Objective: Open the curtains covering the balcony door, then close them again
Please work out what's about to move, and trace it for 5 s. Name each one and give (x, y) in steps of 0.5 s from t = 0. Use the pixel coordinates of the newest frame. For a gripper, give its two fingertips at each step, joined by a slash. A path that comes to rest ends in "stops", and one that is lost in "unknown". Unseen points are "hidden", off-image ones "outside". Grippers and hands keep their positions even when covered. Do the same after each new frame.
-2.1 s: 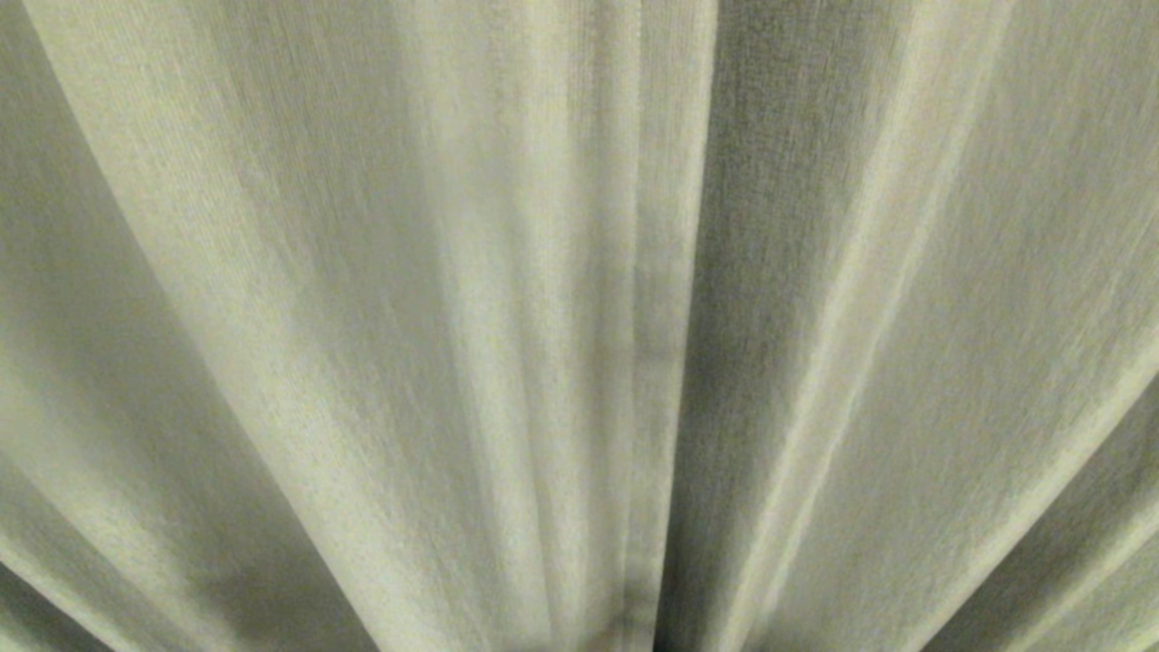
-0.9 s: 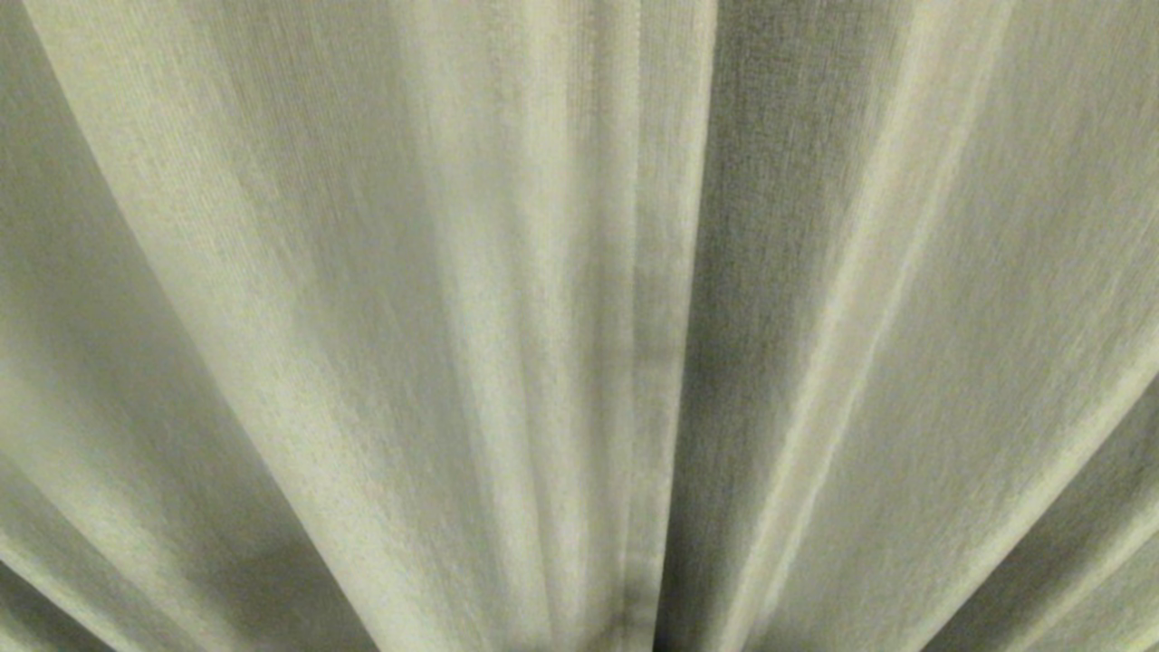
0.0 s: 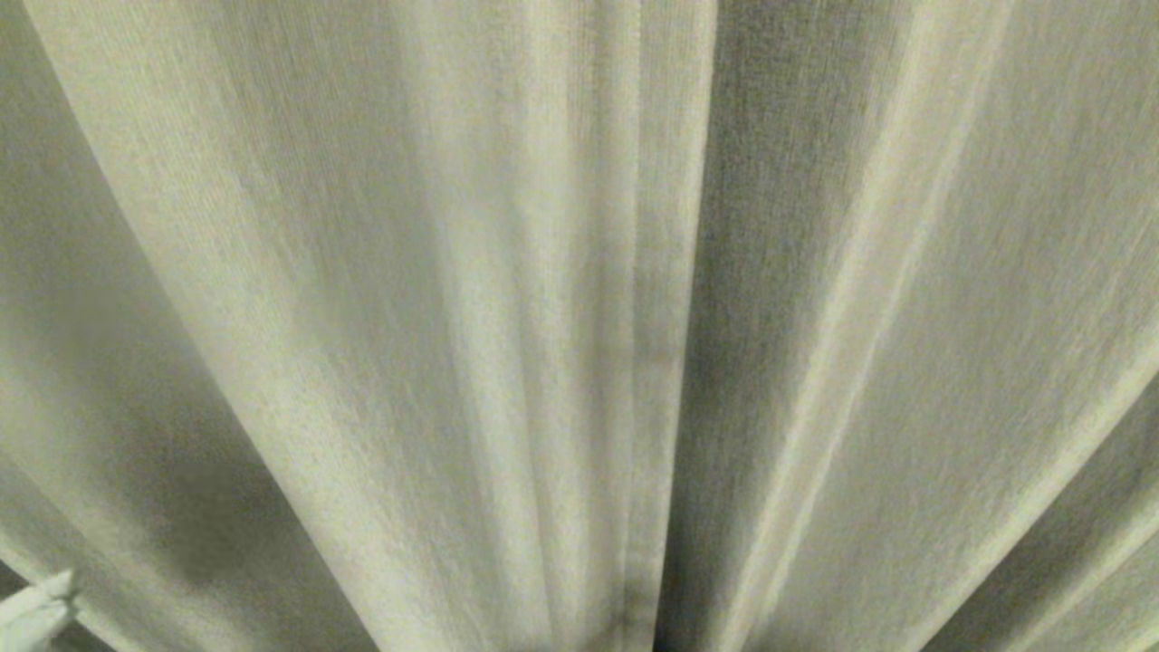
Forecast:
white-fingered robot gripper: (72, 572)/(74, 601) (144, 464)/(124, 496) (253, 370)/(272, 419) (365, 277)/(427, 344) (443, 228)/(533, 298) (502, 201)/(611, 265) (548, 193)/(675, 263) (529, 199)/(664, 273) (497, 175)/(627, 240) (483, 139)/(606, 192) (497, 159)/(604, 203)

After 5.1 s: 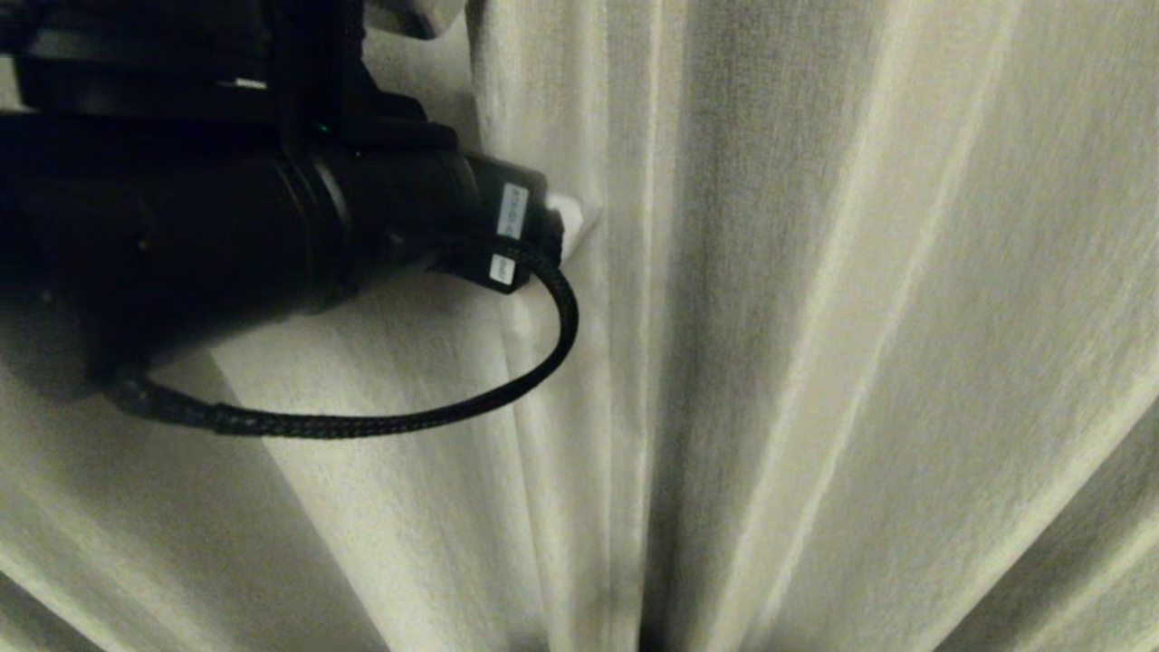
beige curtain panel: (328, 326) (328, 326) (332, 326) (320, 327) (290, 341) (260, 356) (230, 367) (206, 376) (187, 405) (158, 468) (147, 489)
beige curtain panel: (896, 326) (896, 326) (896, 326) (895, 326) (880, 324) (865, 323) (850, 321) (834, 319) (843, 320) stops
white-fingered robot gripper: (500, 163)/(605, 206) (514, 161)/(611, 201) (532, 170)/(611, 202) (531, 193)/(571, 210) (461, 146)/(492, 160) (391, 100)/(414, 110) (307, 92)/(327, 101) (230, 104)/(248, 115) (88, 80)/(107, 91) outside outside

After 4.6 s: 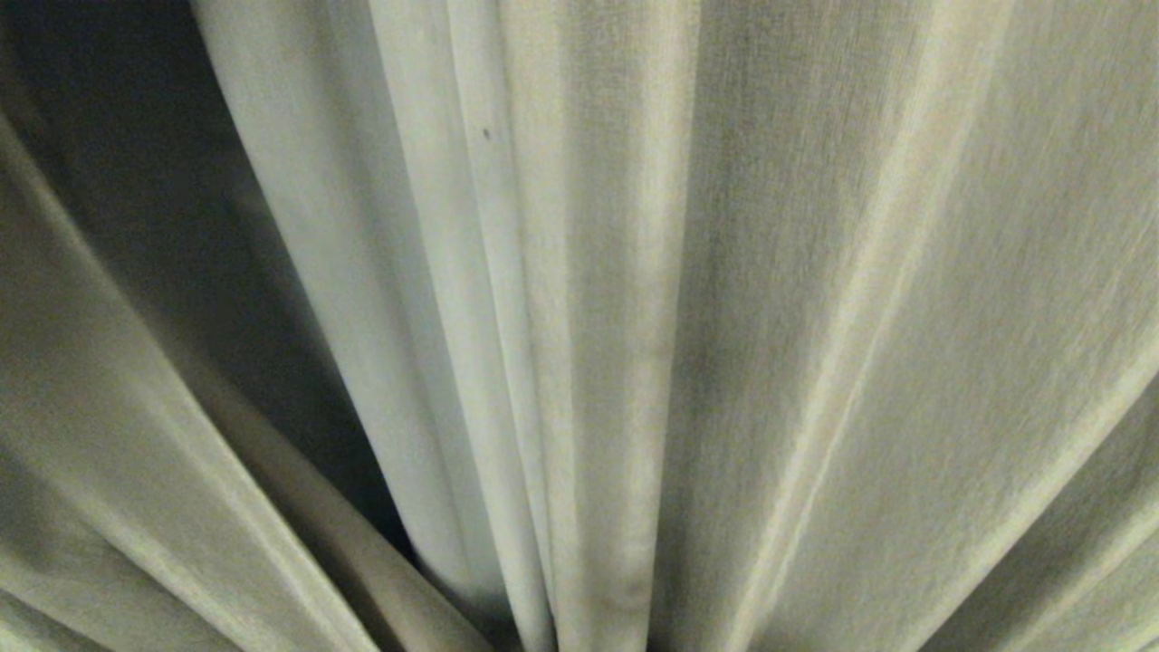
beige curtain panel: (152, 482) (145, 491) (139, 500) (132, 509) (124, 505) (116, 502) (109, 521) (100, 541) (83, 560) stops

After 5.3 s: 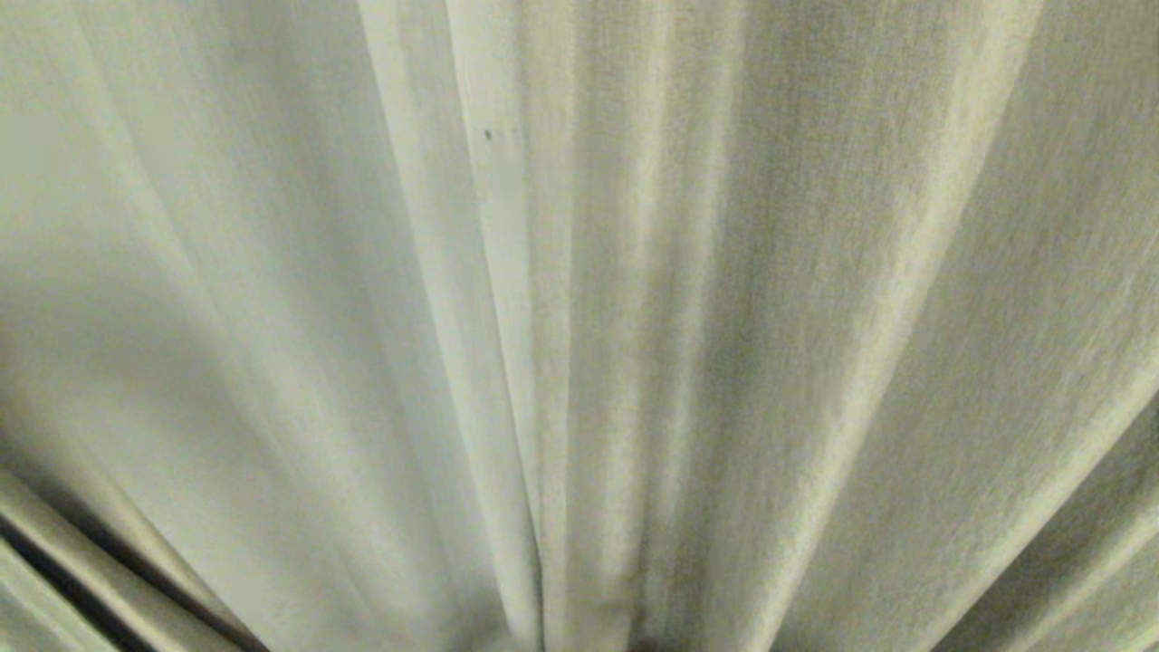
beige curtain panel: (83, 563) (88, 555) (100, 520) (110, 503) (118, 493) (111, 524) (95, 545) (62, 585) (51, 605) (50, 604) (38, 619)
beige curtain panel: (849, 324) (886, 331) (969, 359) (1016, 401) (1039, 446) (1055, 490) (1071, 536) (1095, 586) (1111, 606) (1118, 613) (1124, 620)

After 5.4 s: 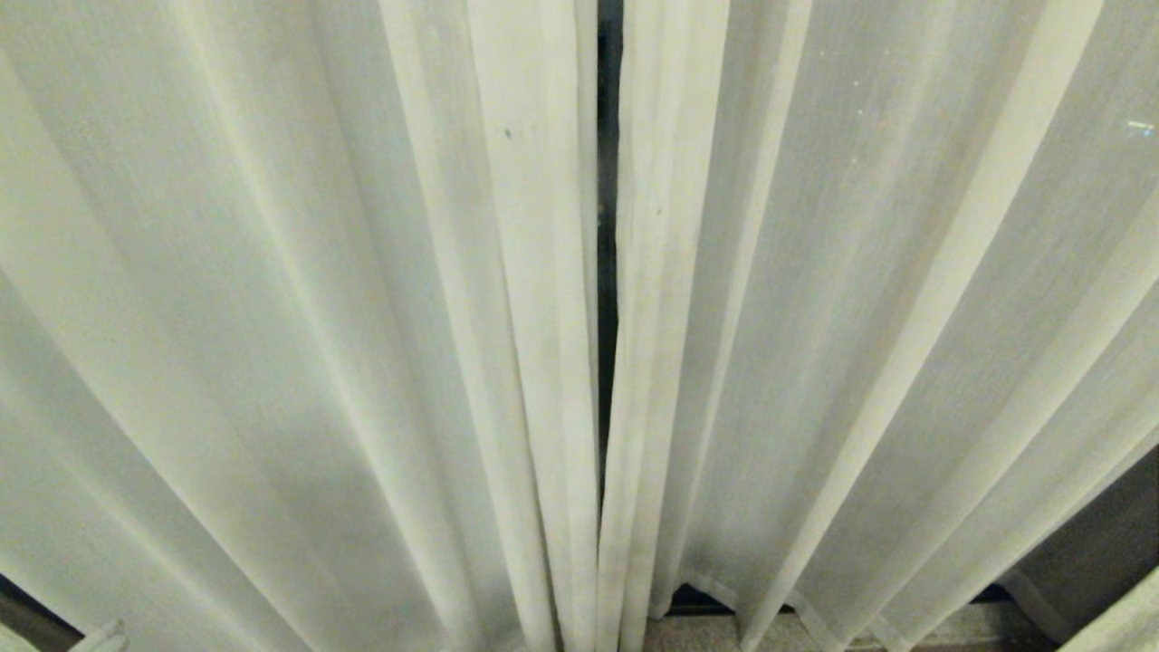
beige curtain panel: (29, 630) (9, 643) hidden hidden hidden hidden hidden hidden hidden hidden hidden

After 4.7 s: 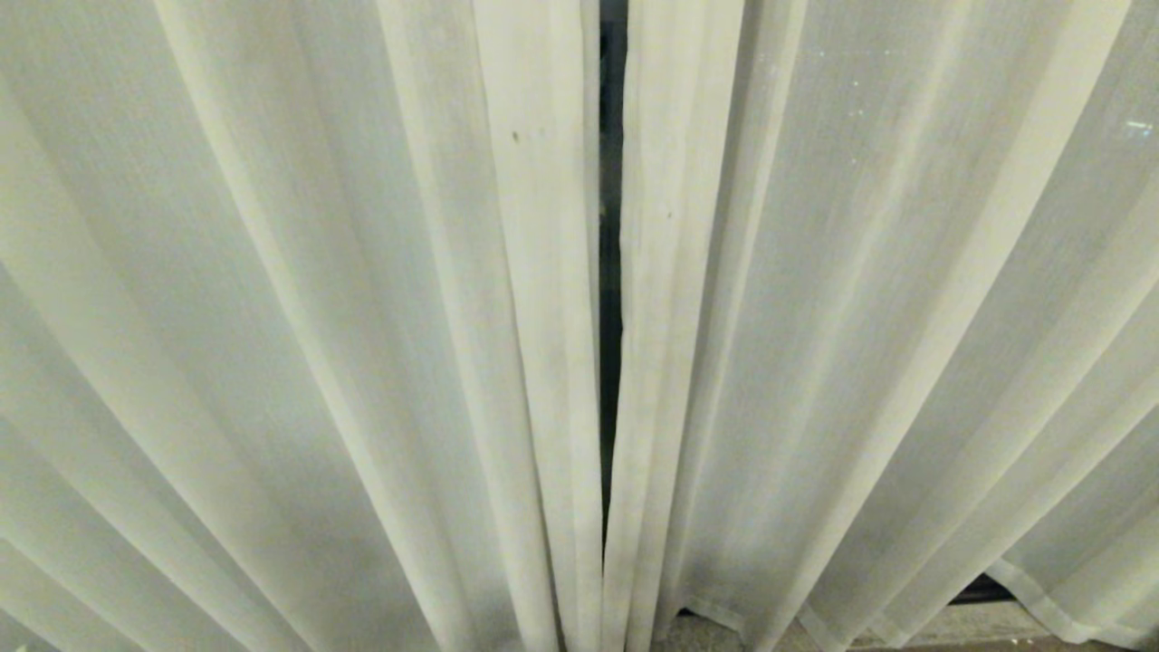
white-fingered robot gripper: outside outside outside outside outside (312, 17)/(326, 29) (422, 30)/(453, 44) (467, 4)/(547, 31) (471, 1)/(557, 9) (484, 0)/(563, 0) (493, 0)/(569, 0)

